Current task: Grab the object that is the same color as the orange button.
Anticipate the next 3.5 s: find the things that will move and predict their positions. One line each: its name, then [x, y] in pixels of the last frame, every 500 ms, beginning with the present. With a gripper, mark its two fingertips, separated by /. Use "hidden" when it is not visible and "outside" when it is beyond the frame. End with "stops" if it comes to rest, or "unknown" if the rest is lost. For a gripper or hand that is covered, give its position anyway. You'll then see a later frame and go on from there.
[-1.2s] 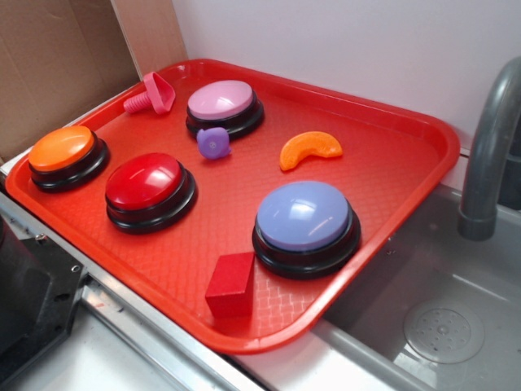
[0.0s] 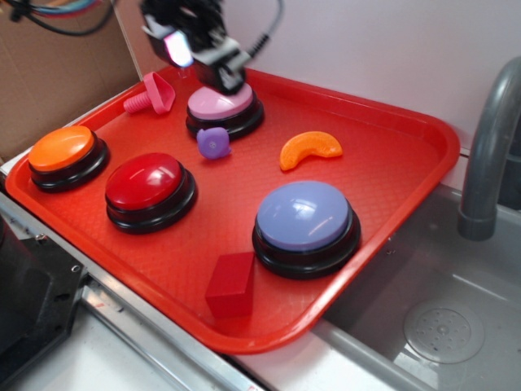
orange curved toy slice: [310, 149] [310, 149] [309, 146] [309, 142] [309, 137] [293, 112] [266, 73] [211, 22]
robot's right gripper: [187, 71]/[227, 90] [247, 121]/[286, 141] [272, 138]/[303, 162] [281, 135]/[309, 160] [287, 140]/[305, 155] [274, 138]/[291, 152] [239, 72]/[261, 84] [169, 26]/[196, 31]

